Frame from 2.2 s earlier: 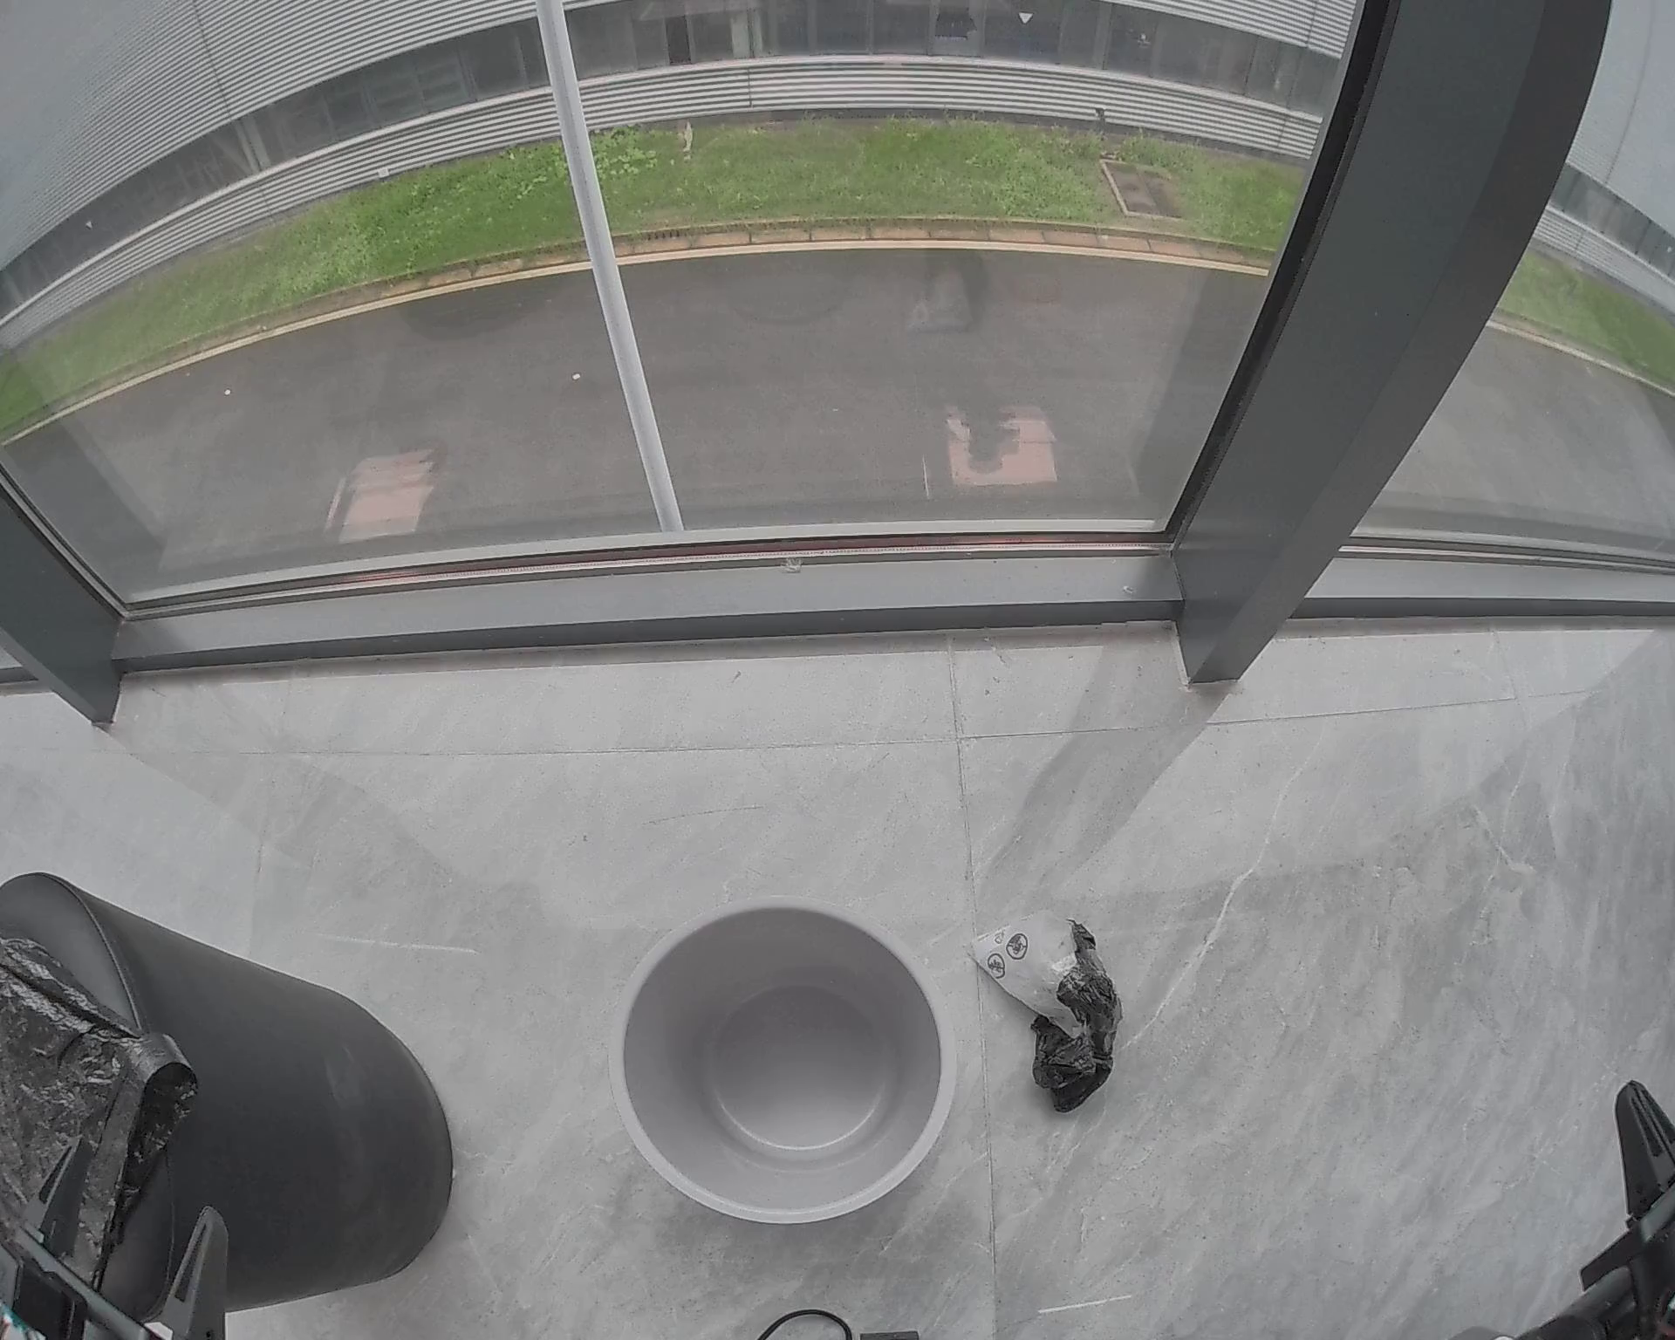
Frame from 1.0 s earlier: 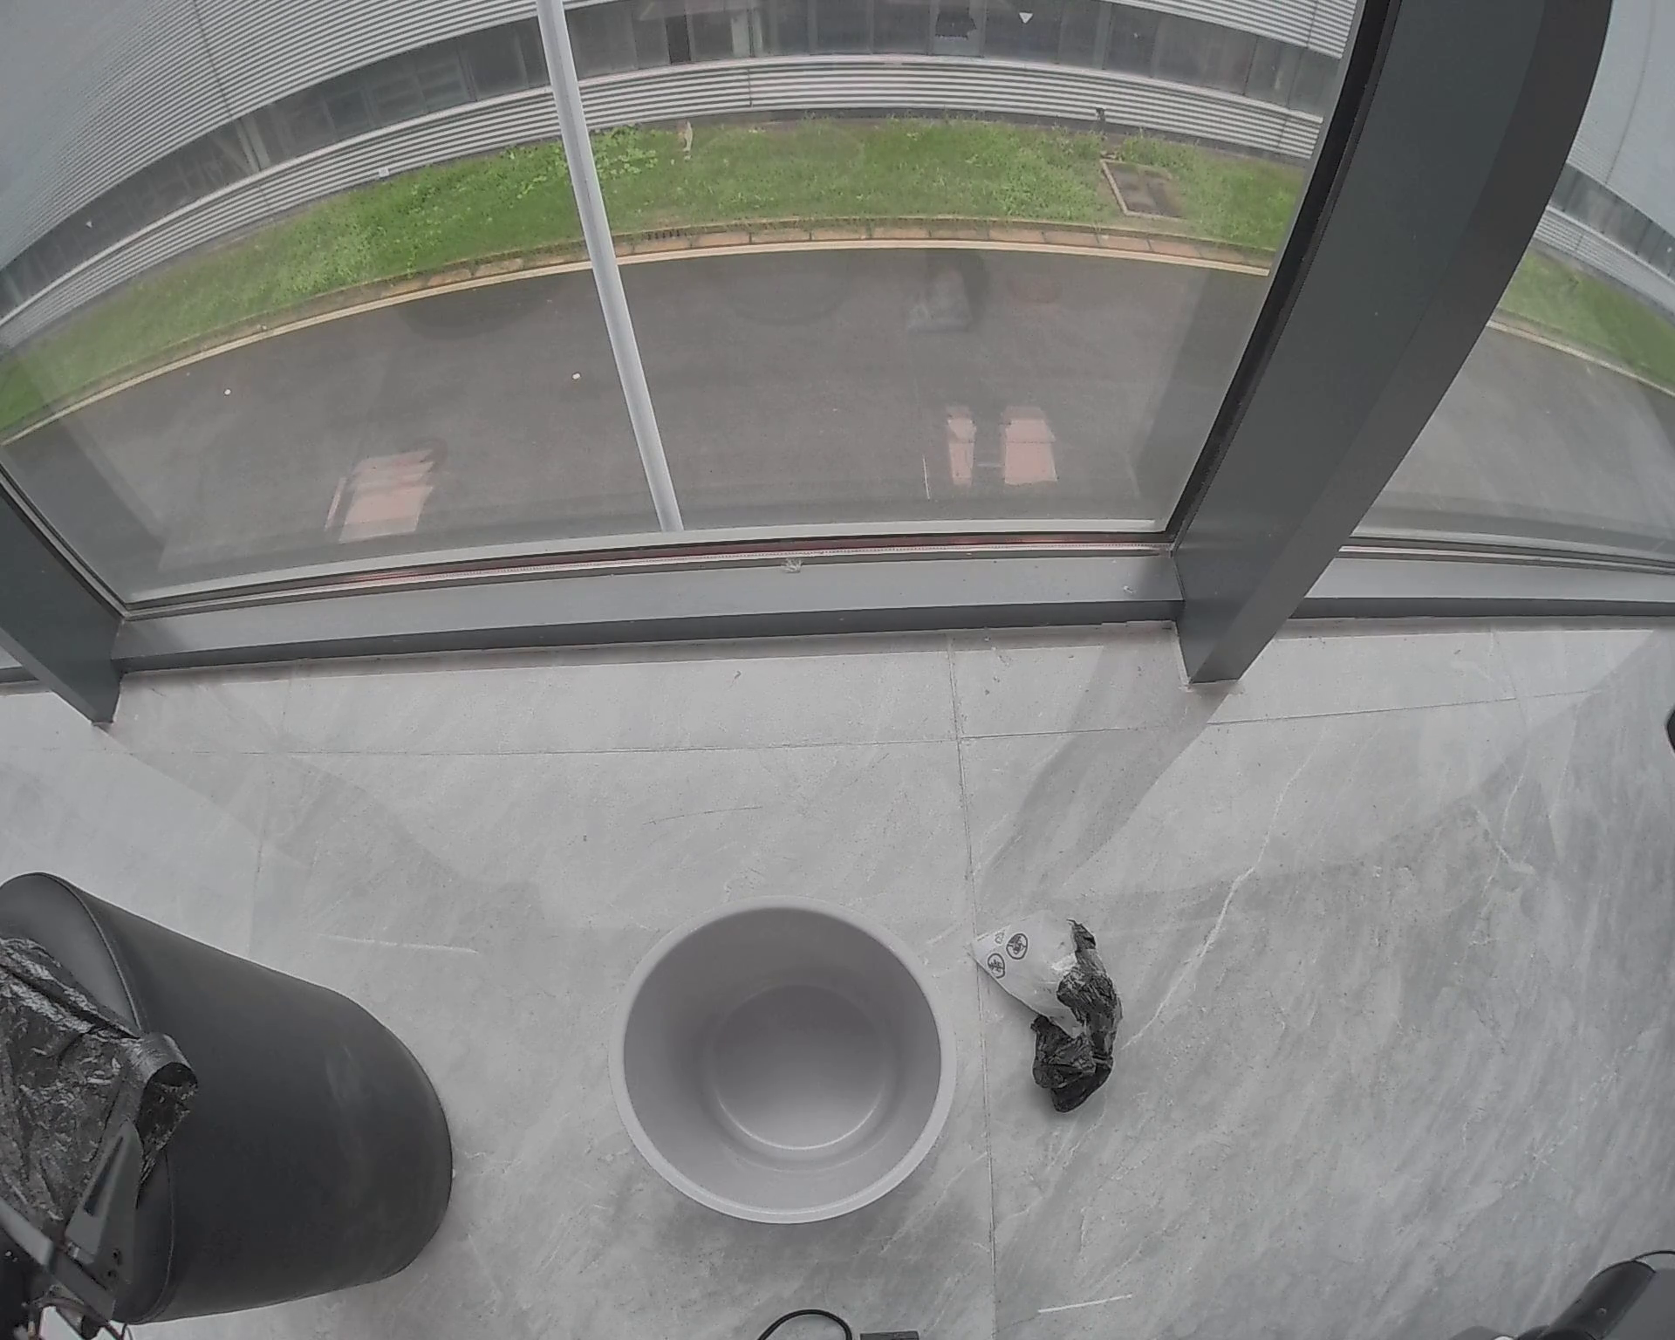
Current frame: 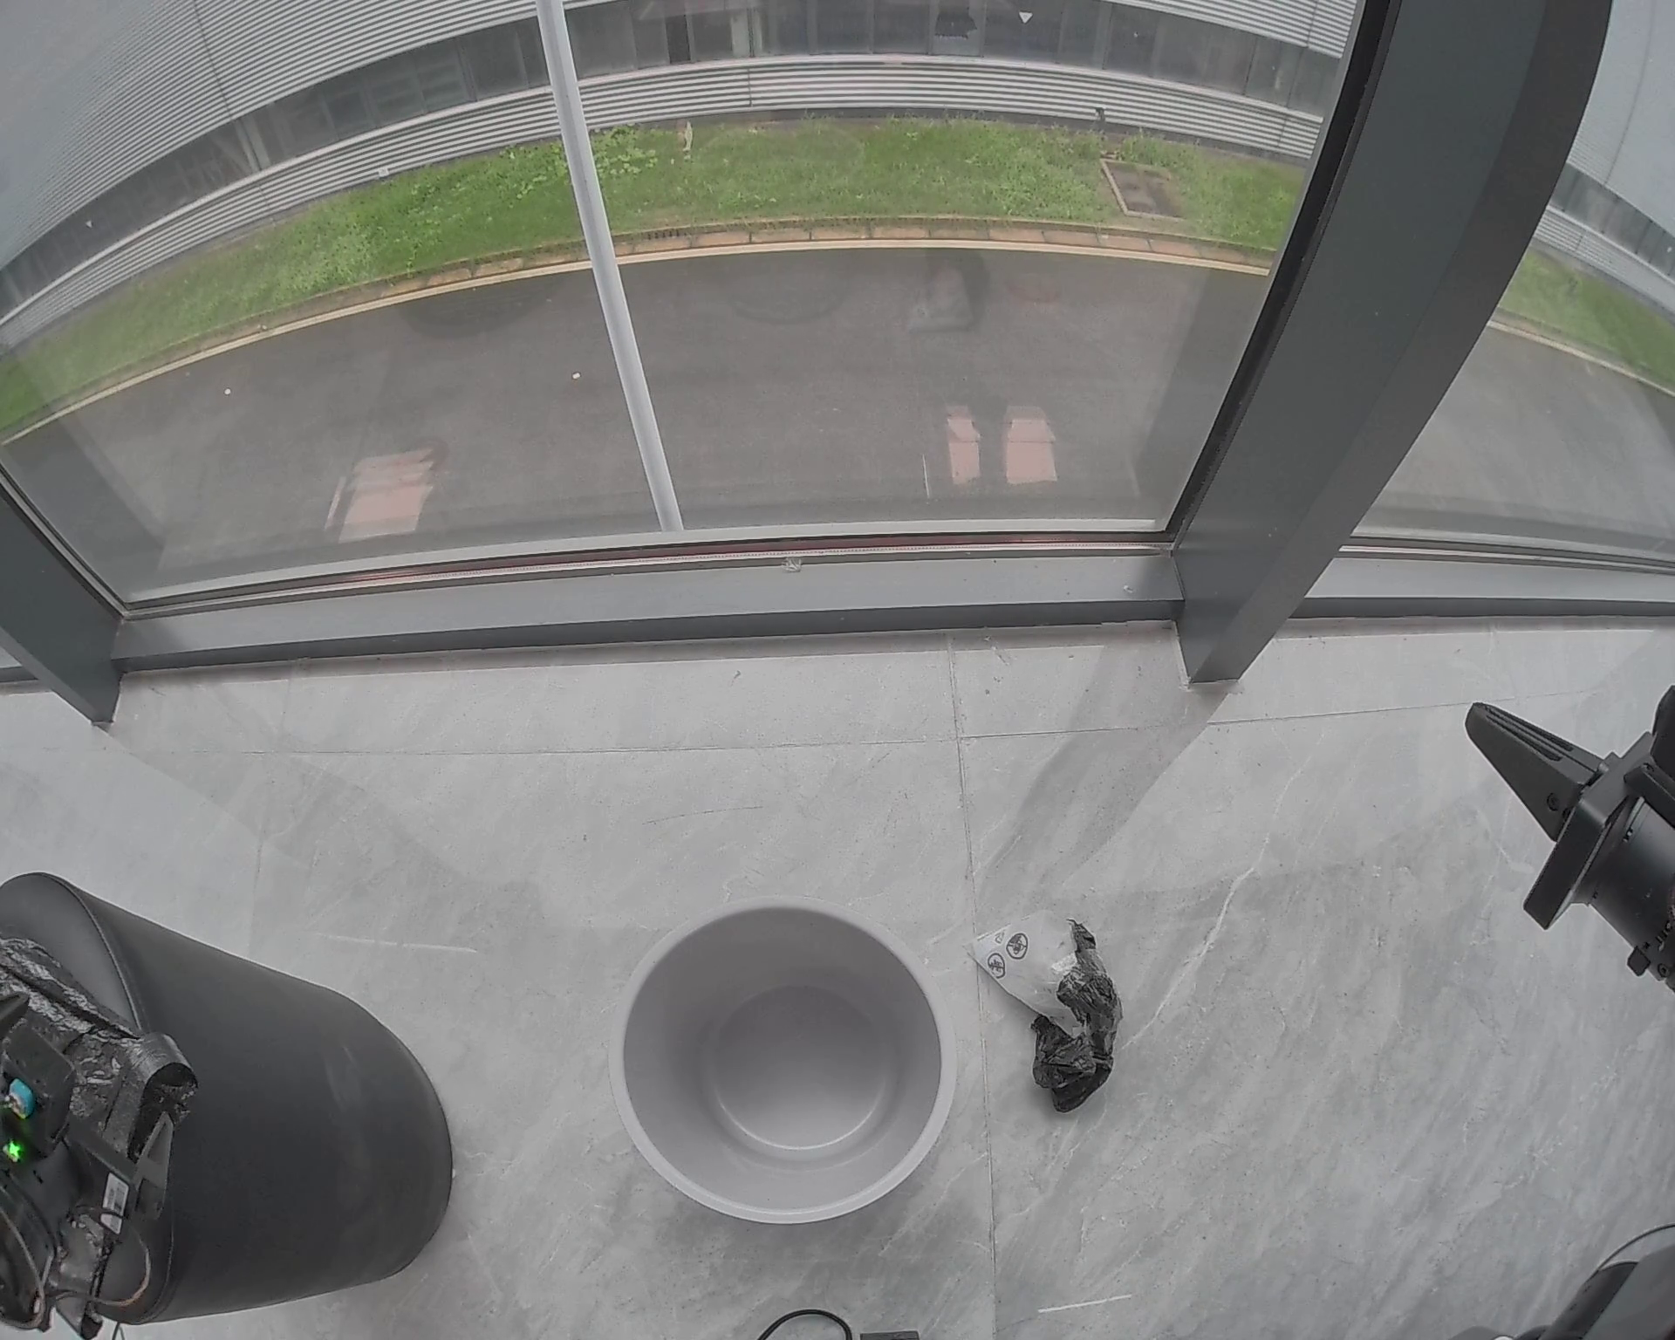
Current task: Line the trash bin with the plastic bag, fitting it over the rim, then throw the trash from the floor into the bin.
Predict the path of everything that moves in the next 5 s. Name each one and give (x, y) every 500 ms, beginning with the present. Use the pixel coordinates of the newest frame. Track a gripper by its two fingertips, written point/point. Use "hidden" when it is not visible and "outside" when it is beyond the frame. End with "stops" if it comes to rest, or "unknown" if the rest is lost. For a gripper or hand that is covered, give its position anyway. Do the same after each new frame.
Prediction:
black plastic bag: (68, 1112) (68, 1112) (68, 1112) (65, 1112) (63, 1106) (133, 1022) (251, 890) (470, 675) (518, 534) (581, 510) (593, 517)
robot's left gripper: (35, 1007)/(166, 1121) (53, 984)/(175, 1087) (38, 971)/(156, 1068) (49, 983)/(161, 1071) (131, 989)/(136, 991) (171, 915)/(175, 915) (238, 659)/(240, 655) (351, 362)/(351, 352) (430, 325)/(429, 313) (420, 299)/(419, 287) (415, 314)/(414, 303)
robot's right gripper: (1478, 715)/(1481, 713) (1476, 714)/(1479, 712) (1475, 717)/(1478, 715) (1476, 716)/(1480, 715) (1479, 719)/(1483, 717) (1478, 738)/(1482, 736) (1465, 642)/(1468, 641) (1110, 624)/(1122, 620) (689, 838)/(890, 740) (563, 988)/(729, 885) (589, 934)/(752, 850)

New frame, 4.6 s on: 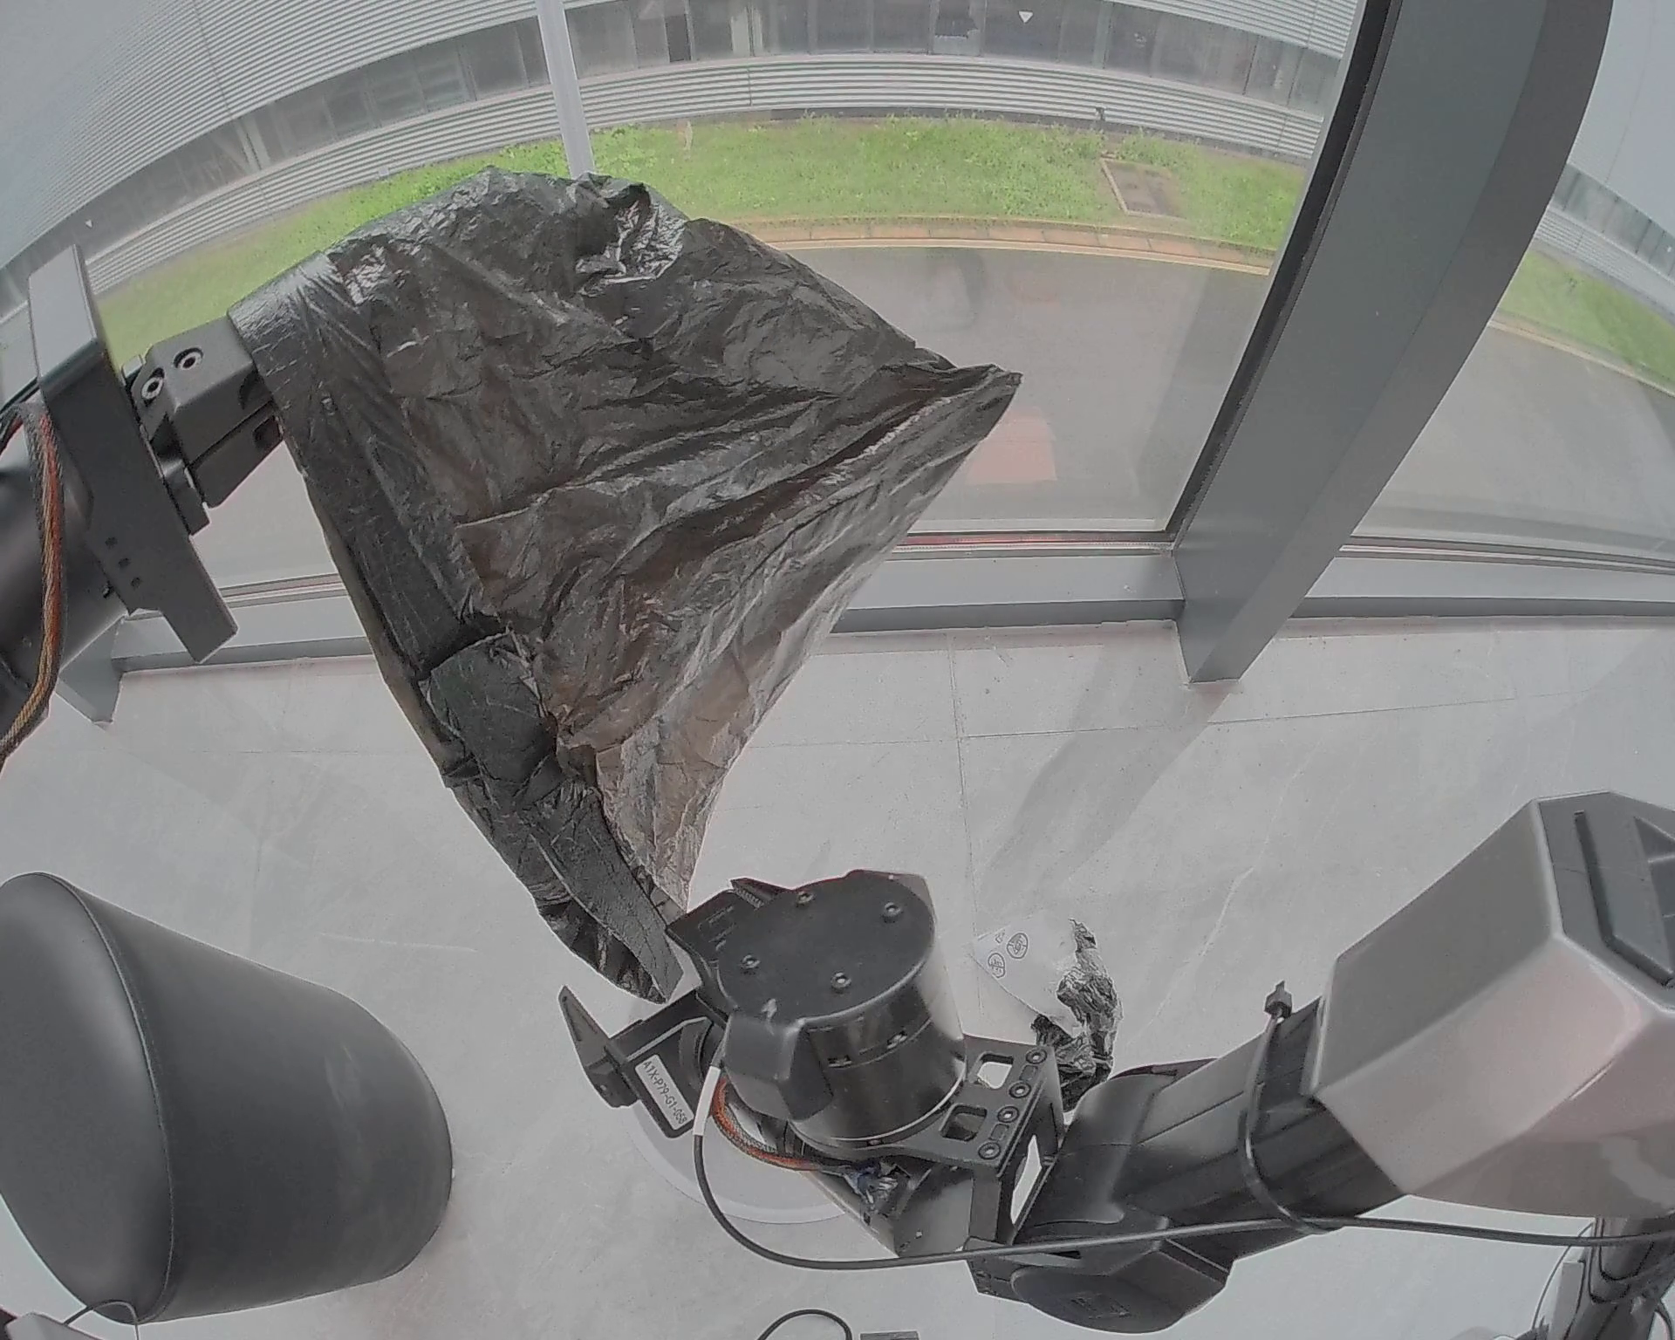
black plastic bag: (597, 510) (591, 518) (568, 518) (566, 538) (586, 623) (637, 806) (675, 955) (693, 1053) (710, 1057) (727, 1037) (738, 1012)
robot's left gripper: (421, 301)/(420, 288) (415, 318)/(415, 306) (419, 322)/(418, 311) (417, 327)/(417, 315) (405, 411)/(405, 401) (409, 531)/(410, 523) (456, 674)/(458, 668) (467, 789)/(469, 783) (460, 837)/(462, 832) (517, 849)/(520, 843) (585, 867)/(587, 862)
robot's right gripper: (571, 989)/(734, 890) (596, 932)/(758, 849) (610, 872)/(774, 806) (704, 842)/(720, 835) (742, 973)/(748, 968) (832, 1178)/(837, 1172) (901, 1280)/(906, 1274) outside outside (885, 1239)/(890, 1235) (866, 1155)/(871, 1152)

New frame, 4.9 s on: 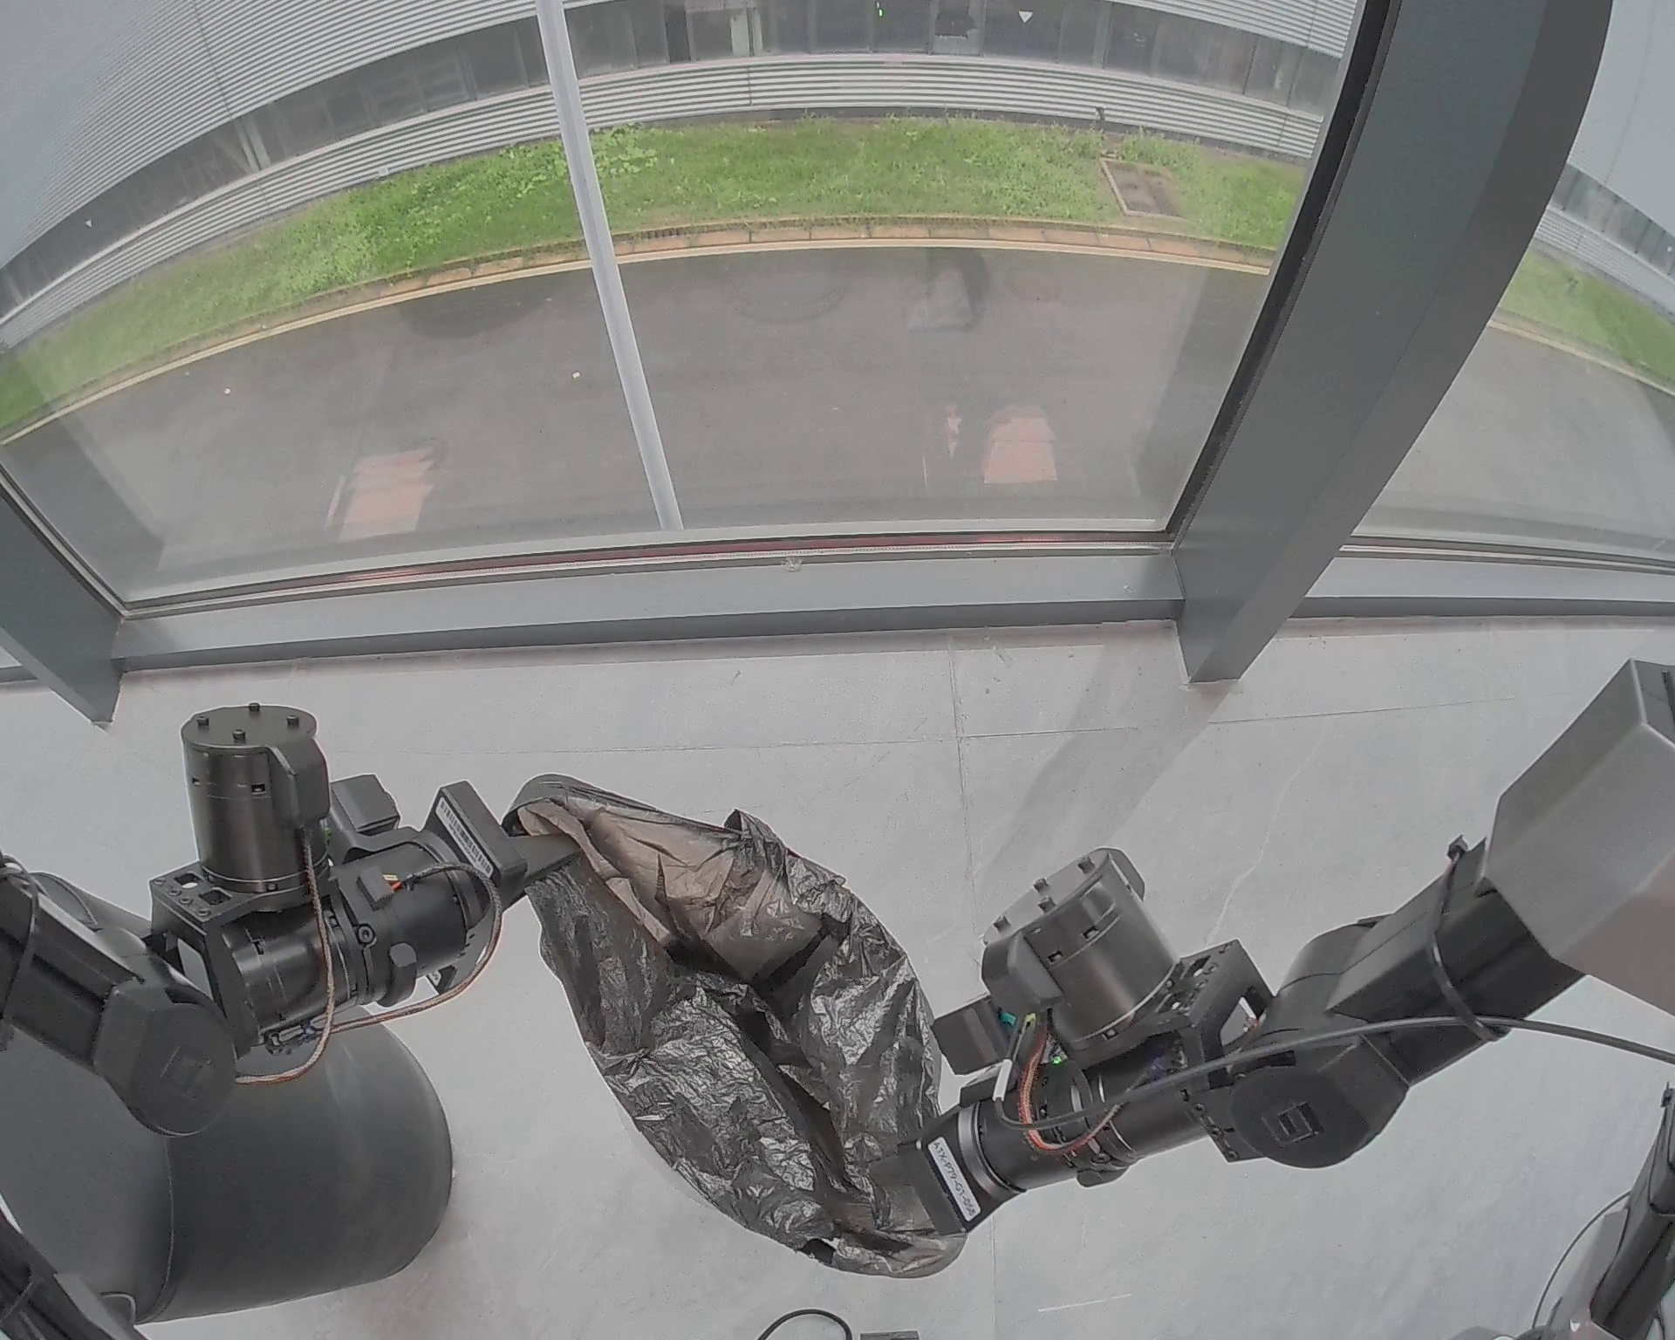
black plastic bag: (741, 1021) (729, 978) (730, 979) (749, 1033) (769, 1068) (775, 1088) (773, 1100) (775, 1090) (778, 1079) (783, 1064) (787, 1066)
robot's left gripper: (576, 857)/(579, 852) (596, 880)/(599, 875) (611, 892)/(614, 888) (617, 976)/(621, 973) (609, 1038)/(613, 1036) (601, 1079)/(606, 1078) (575, 1105)/(580, 1104) (585, 1114)/(590, 1113) (589, 1131)/(594, 1130) (594, 1117)/(599, 1116) (598, 1111)/(603, 1110)
robot's right gripper: (879, 1171)/(884, 1168) (786, 1061)/(791, 1058) (799, 1041)/(804, 1039) (873, 1115)/(878, 1112) (906, 1127)/(911, 1125) (928, 1141)/(932, 1139) (940, 1166)/(945, 1163) (945, 1180)/(949, 1177) (940, 1129)/(945, 1126) (951, 1047)/(956, 1045) (949, 1029)/(954, 1027)

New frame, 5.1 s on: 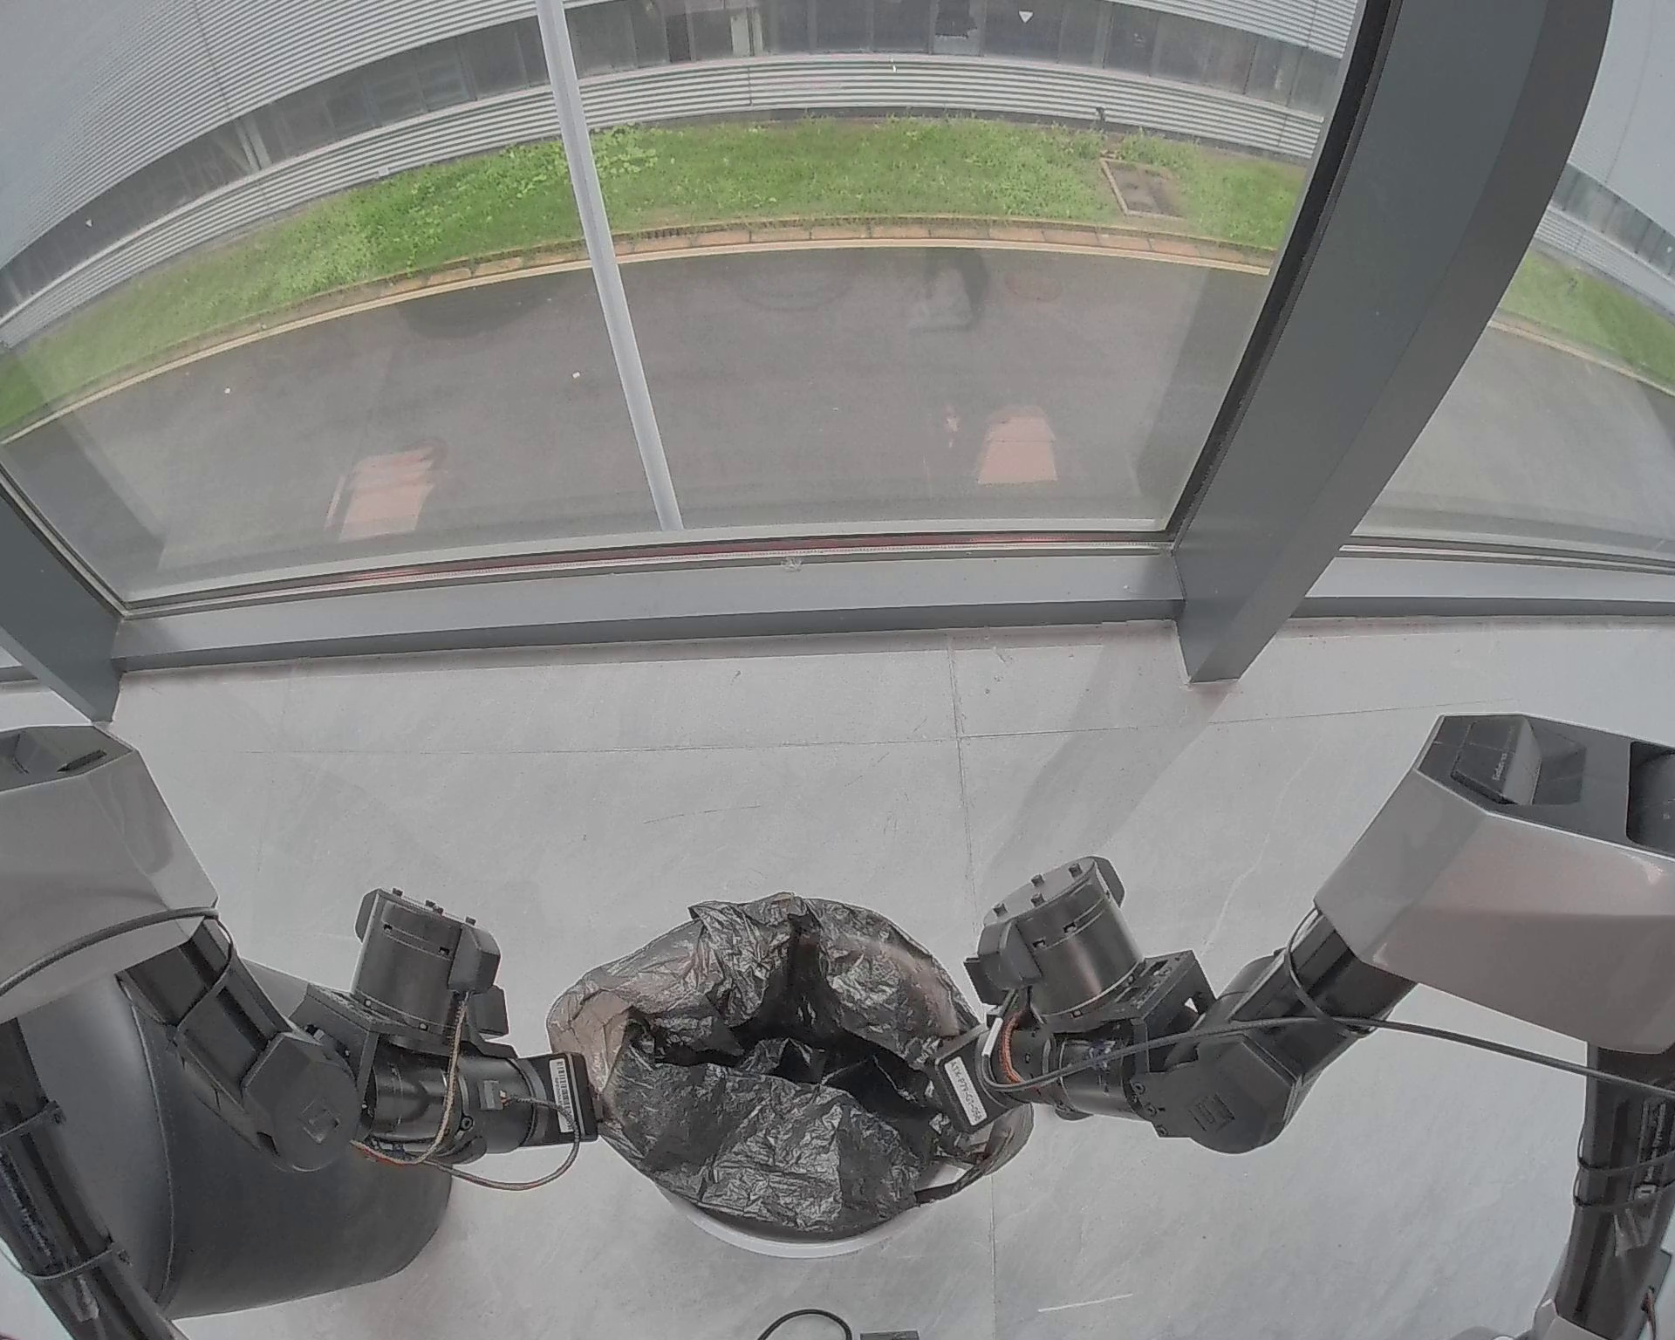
black plastic bag: (788, 1068) (798, 1131) (804, 1142) (809, 1151) (810, 1146) (802, 1131) (812, 1127) (800, 1141) stops
gray round trash bin: (803, 1089) (801, 1104) (801, 1104) (801, 1104) (801, 1105) (803, 1106) (833, 1107) (832, 1124) stops
robot's left gripper: (597, 1115)/(602, 1114) (587, 1181)/(592, 1181) (624, 1227)/(629, 1227) (635, 1250)/(640, 1251) (646, 1244)/(651, 1245) (648, 1227)/(653, 1227) (646, 1223)/(651, 1223) (644, 1223)/(649, 1223) (644, 1223)/(649, 1223) (646, 1218)/(651, 1218) (651, 1208)/(656, 1209)
robot's right gripper: (952, 1041)/(957, 1038) (1008, 1124)/(1013, 1120) (988, 1156)/(993, 1152) (970, 1165)/(975, 1161) (959, 1123)/(964, 1119) (947, 1075)/(951, 1072) (930, 1086)/(970, 1058) (892, 1088)/(1008, 1007) (832, 1070)/(952, 984) (774, 1077)/(885, 992) (777, 1083)/(880, 999)

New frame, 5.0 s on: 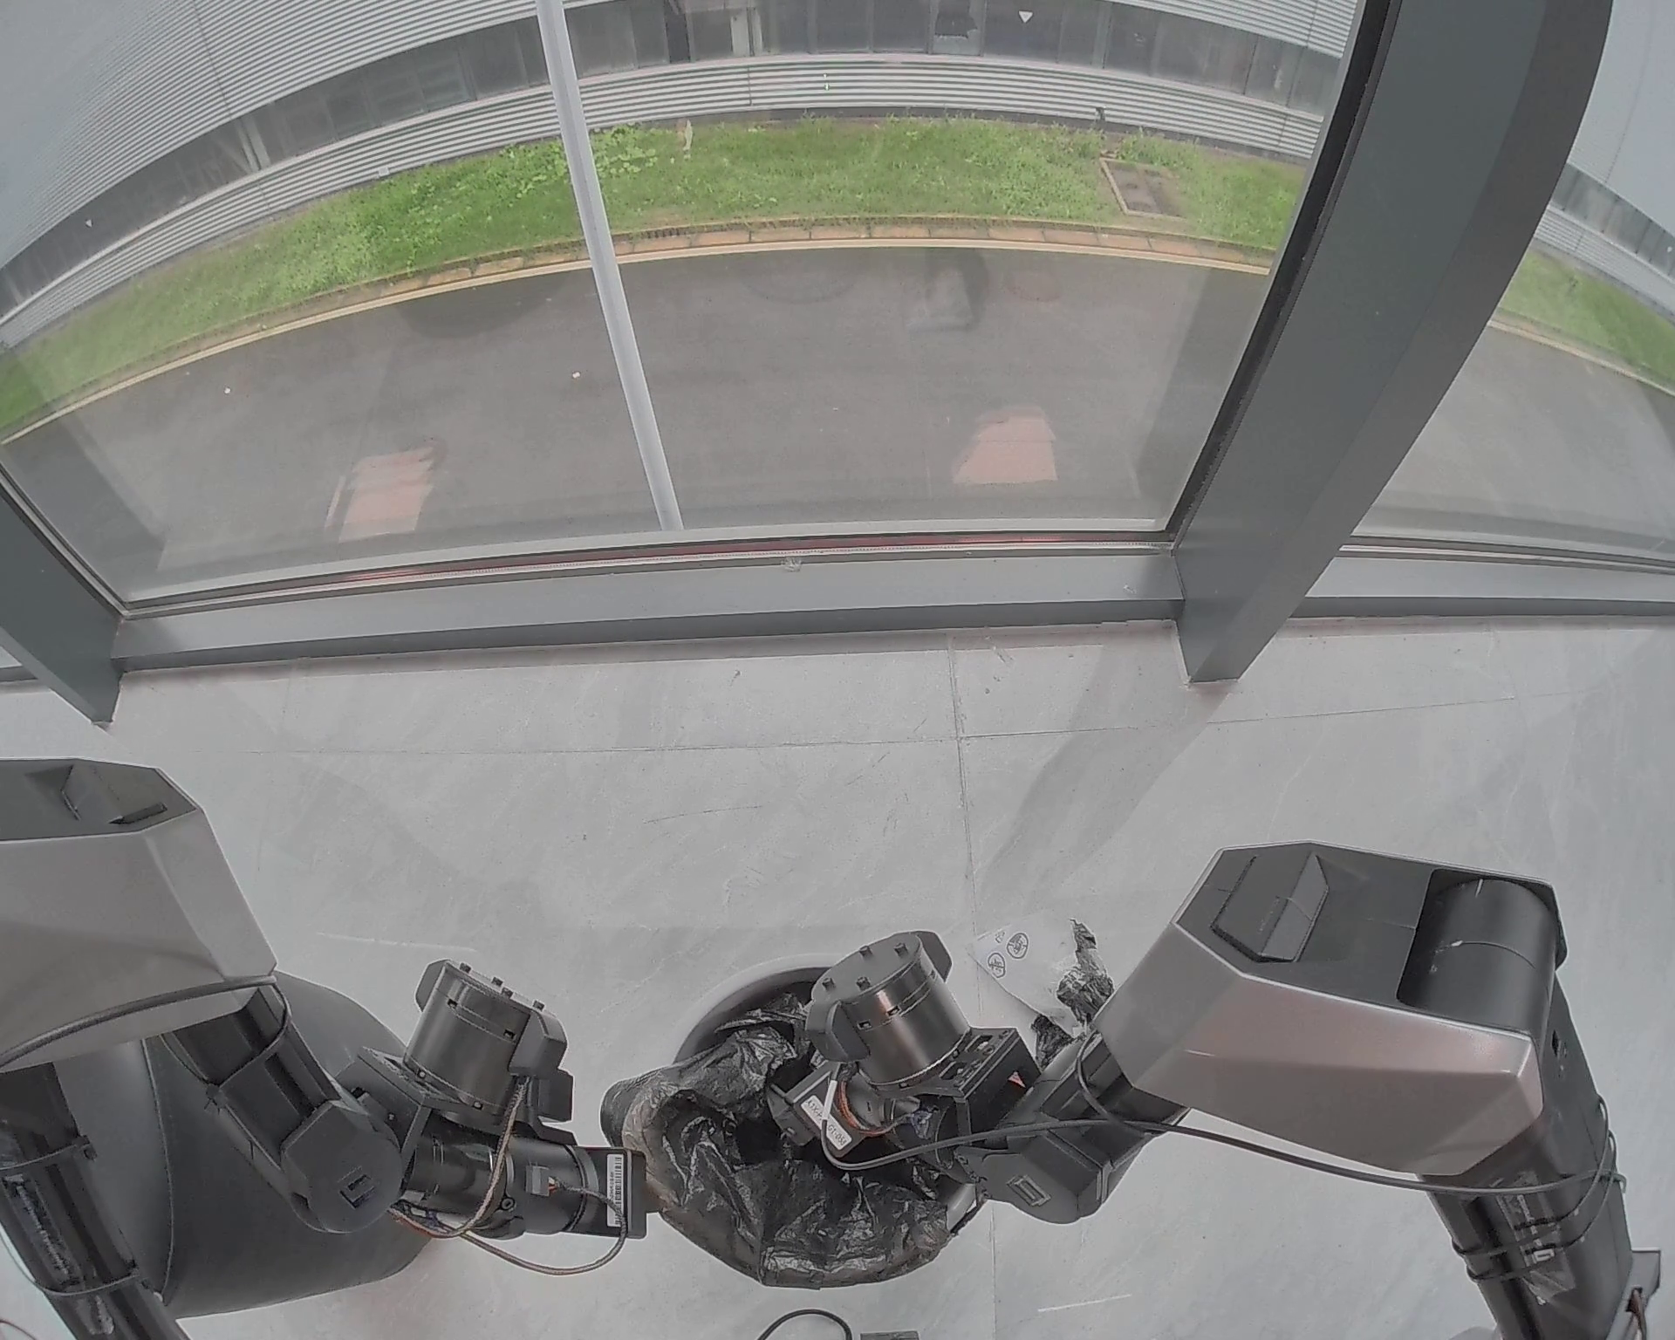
black plastic bag: (796, 1141) (798, 1141) (798, 1141) (810, 1132) (822, 1123) (834, 1109) (839, 1096) (837, 1094) (834, 1081) stops
robot's left gripper: (651, 1208)/(656, 1209) (651, 1208)/(656, 1208) (651, 1207)/(656, 1207) (652, 1206)/(657, 1207) (657, 1169)/(662, 1169) (624, 1159)/(628, 1159) stops
robot's right gripper: (777, 1083)/(880, 999) (781, 1083)/(881, 999) (829, 1044)/(837, 1038) (856, 1013)/(861, 1009) (916, 982)/(921, 978) (929, 942)/(934, 938) (944, 914)/(949, 910) (944, 913)/(949, 910) (931, 892)/(936, 889) (929, 860)/(935, 857) (925, 901)/(931, 898)

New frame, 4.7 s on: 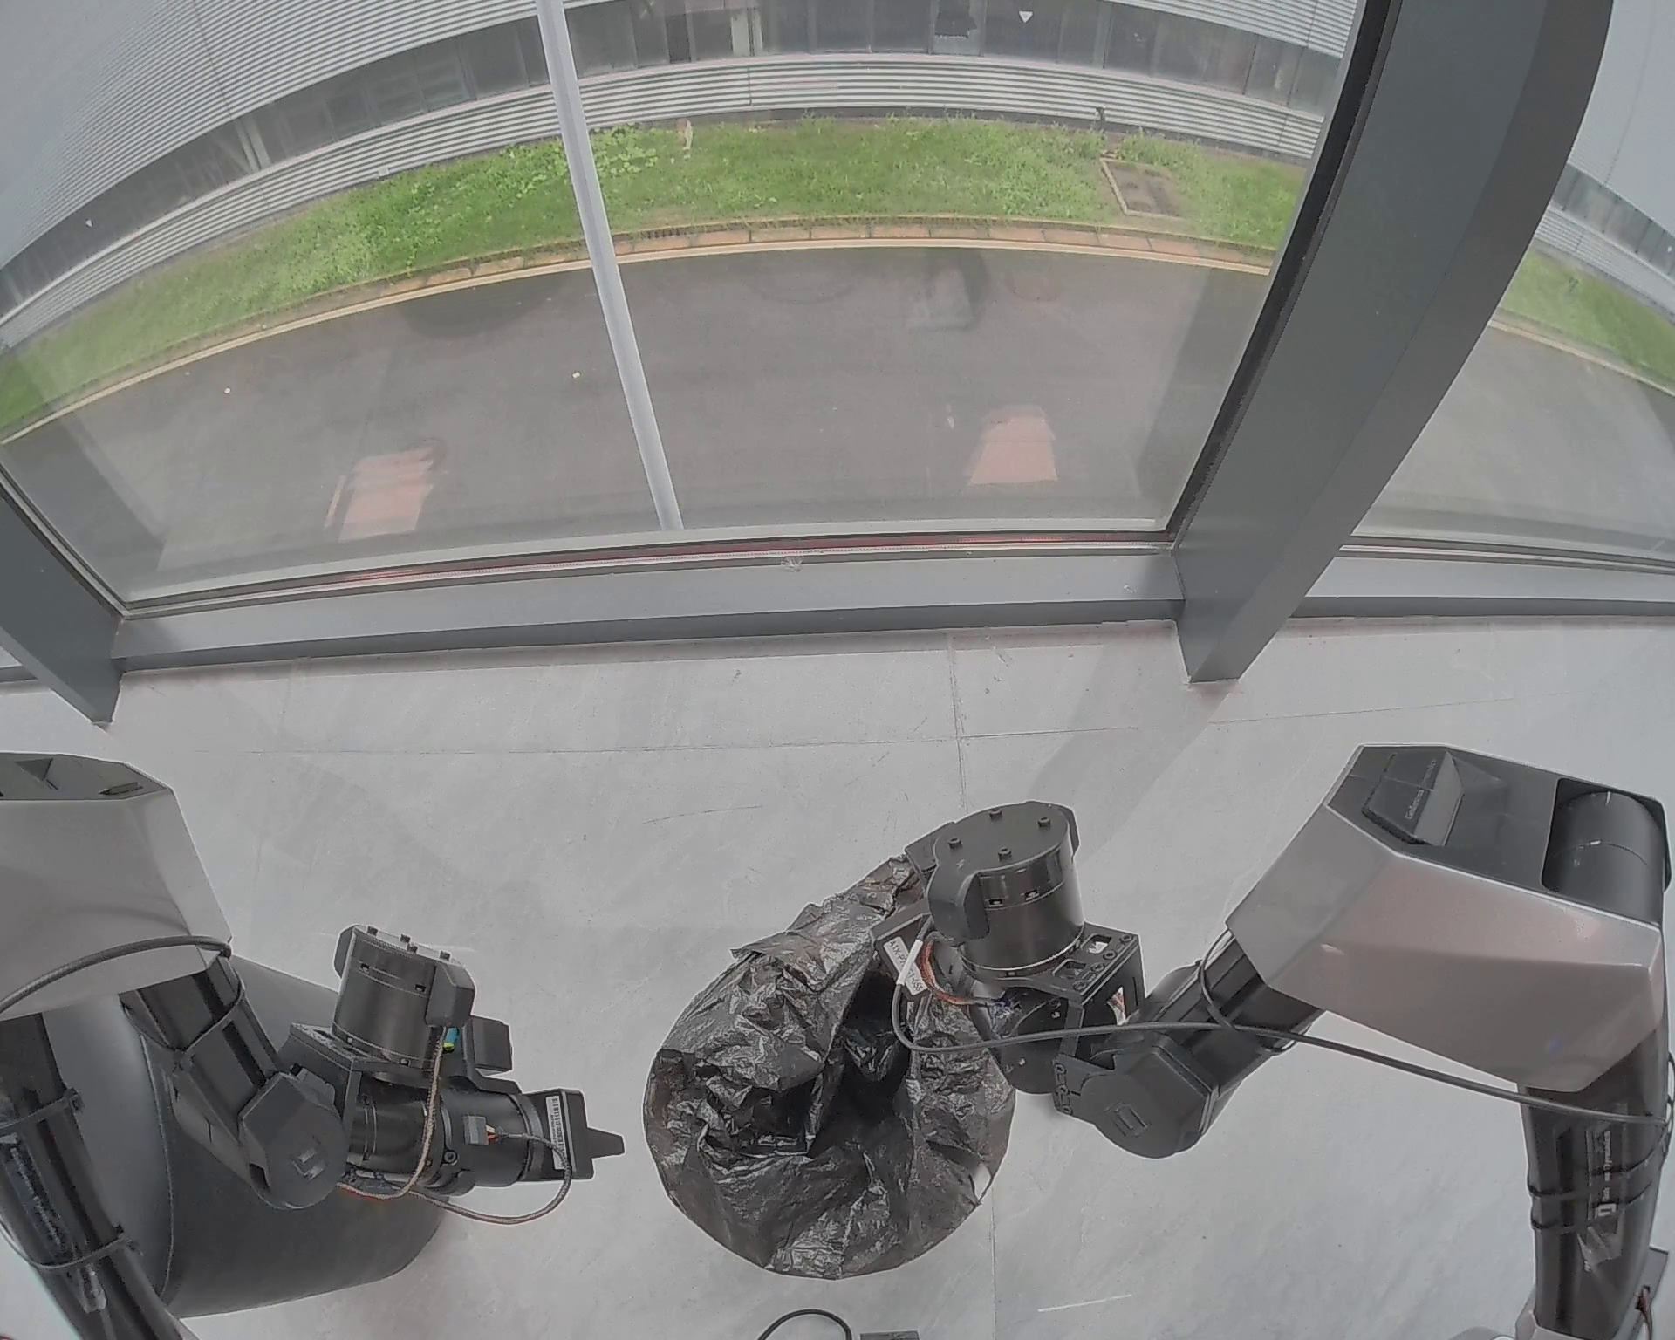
robot's left gripper: (618, 1151)/(623, 1151) (618, 1152)/(623, 1152) (617, 1135)/(621, 1135) (648, 1060)/(653, 1060) (771, 1083)/(776, 1084) (757, 1055)/(762, 1055) (743, 1049)/(748, 1049) (747, 1052)/(753, 1052) (821, 1142)/(827, 1142) (831, 1187)/(837, 1189) (807, 1187)/(812, 1188)
robot's right gripper: (930, 864)/(935, 861) (919, 911)/(928, 906) (846, 917)/(976, 846) (893, 898)/(1025, 847) (922, 902)/(1050, 859) (922, 916)/(1048, 872) (921, 918)/(1047, 875) stops

